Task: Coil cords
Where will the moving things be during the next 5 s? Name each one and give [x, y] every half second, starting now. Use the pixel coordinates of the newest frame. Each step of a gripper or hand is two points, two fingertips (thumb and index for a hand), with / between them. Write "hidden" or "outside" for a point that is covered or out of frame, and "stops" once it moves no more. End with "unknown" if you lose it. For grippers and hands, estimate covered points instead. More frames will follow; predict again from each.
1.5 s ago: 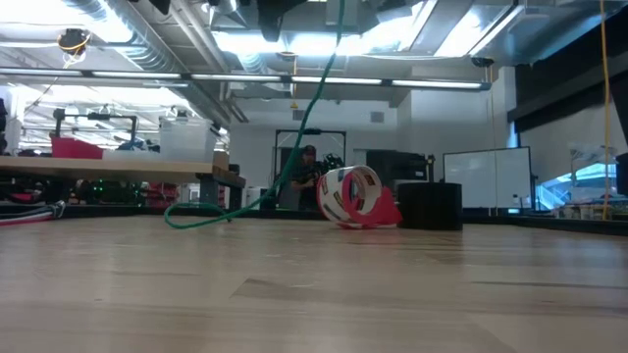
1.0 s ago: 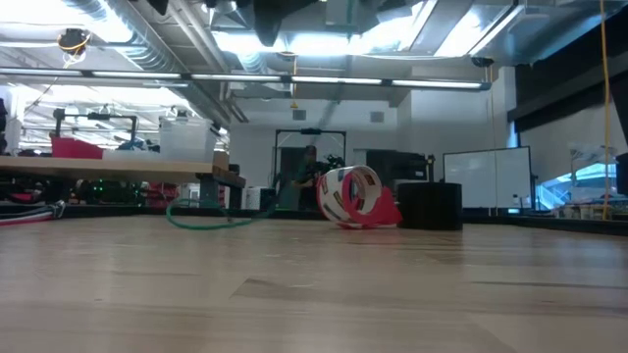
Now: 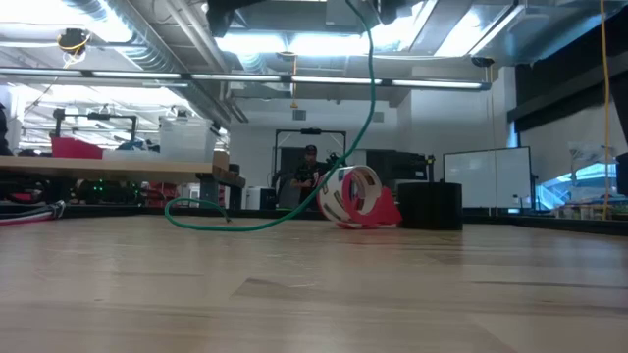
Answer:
green cord: [351, 147] [353, 148] [355, 149] [353, 150] [350, 150] [354, 152] [375, 157] [383, 162] [378, 161] [375, 158] [372, 155]
hand on the left: [218, 36]/[257, 0] [213, 34]/[250, 0] [208, 32]/[242, 0] [208, 29]/[233, 0] [208, 26]/[225, 0] [204, 25]/[220, 0] [188, 27]/[215, 1] [190, 26]/[205, 1] [205, 21]/[217, 0] [211, 17]/[221, 0] [213, 13]/[222, 0]
hand on the right: [387, 23]/[375, 2] [388, 27]/[378, 6] [390, 31]/[380, 9] [390, 33]/[380, 10] [389, 33]/[379, 11] [392, 35]/[380, 13] [398, 35]/[385, 15] [391, 25]/[380, 8] [378, 24]/[368, 5] stops
robot's right gripper: outside [324, 3]/[324, 3] outside outside outside outside [327, 3]/[329, 9] outside outside outside outside

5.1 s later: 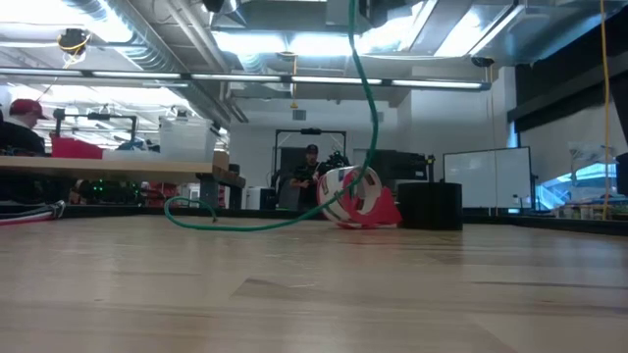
green cord: [371, 155] [361, 152] [351, 149] [339, 149] [327, 149] [315, 149] [310, 149] [309, 148] [303, 147] [285, 147] [271, 147]
hand on the left: [213, 12]/[222, 0] [210, 8]/[219, 0] [207, 5]/[216, 0] outside outside [215, 40]/[275, 0] [226, 40]/[285, 1] [229, 46]/[291, 3] [203, 48]/[268, 18] [172, 40]/[241, 18] [167, 32]/[225, 10]
hand on the right: [377, 24]/[365, 5] [374, 25]/[363, 7] [372, 25]/[361, 7] [369, 20]/[360, 4] [367, 13]/[358, 2] [364, 6]/[356, 1] [364, 3]/[356, 0] [364, 3]/[356, 0] [368, 9]/[360, 0] [374, 23]/[364, 5] [377, 32]/[348, 15]
robot's left gripper: outside outside outside outside outside outside outside outside [273, 30]/[273, 30] [236, 21]/[236, 21] outside
robot's right gripper: outside outside outside outside outside outside outside outside outside outside [303, 3]/[303, 3]

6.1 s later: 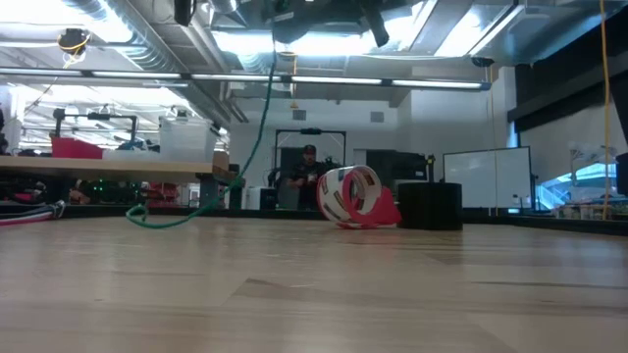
green cord: [255, 147] [285, 148] [312, 141] [314, 139] [294, 145] [268, 152] [256, 157] [257, 159] [266, 159] stops
hand on the left: [182, 24]/[192, 5] [205, 35]/[215, 11] [222, 44]/[234, 16] [218, 47]/[230, 20] [215, 52]/[252, 20] [213, 55]/[283, 18] [210, 59]/[279, 24] [216, 81]/[288, 58] [227, 70]/[296, 49] [237, 53]/[304, 27] [243, 51]/[312, 24]
hand on the right: [382, 44]/[285, 39] [372, 52]/[276, 49] [362, 42]/[267, 30] [359, 30]/[264, 13] [362, 22]/[304, 6] [361, 17]/[352, 0] [359, 19]/[351, 0] [359, 19]/[351, 0] [365, 10]/[356, 0] [369, 3]/[359, 0] outside
robot's left gripper: outside outside outside outside [287, 6]/[287, 6] [285, 7]/outside [278, 19]/outside [287, 59]/[292, 32] [290, 55]/[295, 32] [307, 14]/outside [316, 28]/[320, 8]
robot's right gripper: [307, 27]/[307, 28] [297, 39]/[297, 39] [288, 9]/[288, 9] outside outside outside outside outside outside outside outside

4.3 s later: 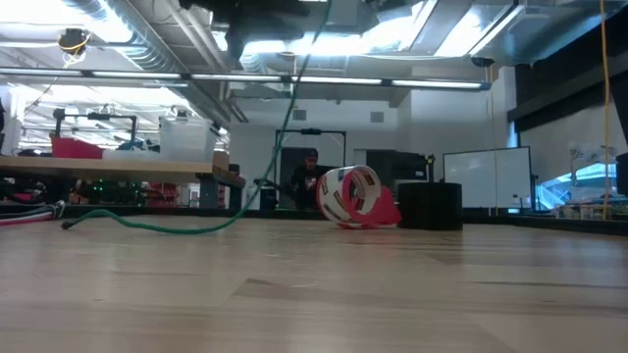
green cord: [273, 159] [267, 159] [270, 161] [249, 153] [193, 123] [165, 121] [179, 117] [214, 126] [231, 138] [229, 143] [227, 147]
hand on the left: [234, 58]/[299, 35] [243, 45]/[312, 14] [242, 60]/[313, 38] [231, 60]/[304, 39] [178, 59]/[251, 60] [143, 45]/[217, 47] [147, 32]/[210, 21] [167, 18]/[177, 0] [186, 22]/[200, 2] [189, 35]/[229, 15] [192, 49]/[258, 27]
hand on the right: [369, 3]/[359, 0] outside outside outside outside outside [382, 25]/[356, 8] [373, 37]/[284, 21] [370, 39]/[279, 30] [372, 31]/[314, 18] [373, 23]/[350, 7]
robot's left gripper: [301, 33]/[306, 14] [312, 14]/outside [314, 37]/[320, 20] [311, 42]/[312, 41] [251, 56]/[251, 55] [219, 44]/[219, 44] [227, 12]/[227, 12] outside outside outside [275, 26]/[275, 26]
robot's right gripper: outside outside outside outside outside outside outside [303, 18]/[303, 18] [294, 19]/[294, 19] [282, 2]/[282, 2] outside

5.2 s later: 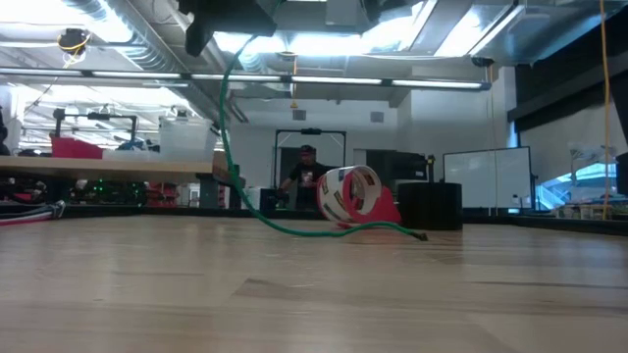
green cord: [227, 149] [229, 151] [231, 152] [271, 139] [311, 125] [321, 120] [309, 118] [303, 115] [302, 113] [293, 118] [241, 116]
hand on the left: [193, 54]/[270, 32] [190, 64]/[263, 48] [186, 75]/[256, 63] [193, 79]/[265, 71] [199, 83]/[275, 78] [214, 81]/[293, 76] [226, 74]/[306, 65] [229, 72]/[310, 60] [230, 73]/[311, 60] [222, 78]/[308, 68] [176, 76]/[259, 86]
hand on the right: [374, 20]/[364, 2] [374, 22]/[364, 3] [374, 24]/[364, 5] outside outside [379, 5]/[371, 0] outside outside [375, 8]/[367, 0] [375, 8]/[367, 0] [381, 10]/[372, 0]
robot's left gripper: [272, 31]/[272, 31] [263, 50]/[265, 46] [259, 63]/[263, 51] [234, 89]/[241, 78] [268, 65]/[274, 51] [299, 78]/[308, 69] [305, 67]/[314, 58] [310, 57]/[319, 47] [310, 57]/[319, 48] [307, 65]/[308, 65] [262, 84]/[262, 84]

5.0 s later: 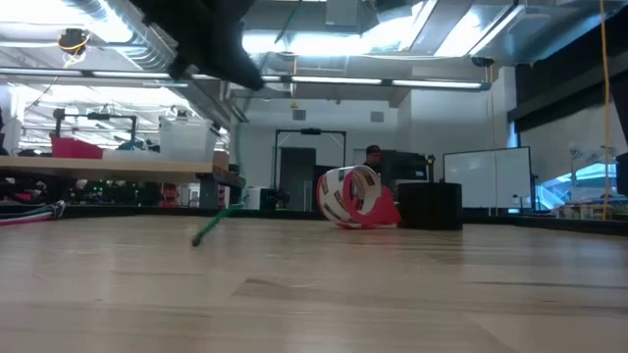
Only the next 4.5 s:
green cord: [241, 116] [207, 103] [224, 88] [237, 78] [251, 62] [273, 64] [283, 113] [243, 116] [211, 115] [230, 105]
hand on the left: [176, 76]/[259, 86] [143, 58]/[227, 70] [155, 49]/[236, 46] [165, 44]/[245, 28] [181, 39]/[232, 15] [203, 40]/[226, 18] [209, 63]/[262, 45] [182, 61]/[250, 57] [159, 56]/[239, 61] [159, 52]/[237, 55]
hand on the right: [381, 10]/[372, 0] [385, 19]/[374, 2] [377, 40]/[311, 35] [375, 53]/[276, 59] [375, 53]/[279, 61] [367, 53]/[279, 46] [364, 50]/[283, 30] [368, 45]/[278, 33] [371, 40]/[273, 33] [369, 34]/[273, 18]
robot's left gripper: [262, 84]/[262, 84] [227, 66]/[227, 66] [238, 36]/[238, 36] [246, 27]/[246, 27] outside outside [291, 40]/[291, 40] [258, 76]/[258, 76] [238, 63]/[238, 63] [237, 56]/[241, 53]
robot's right gripper: outside outside [295, 25]/[295, 25] [297, 41]/[297, 41] [302, 49]/[302, 50] [291, 33]/[291, 33] [289, 24]/[289, 25] [295, 11]/[296, 11] [296, 6]/[296, 7] outside

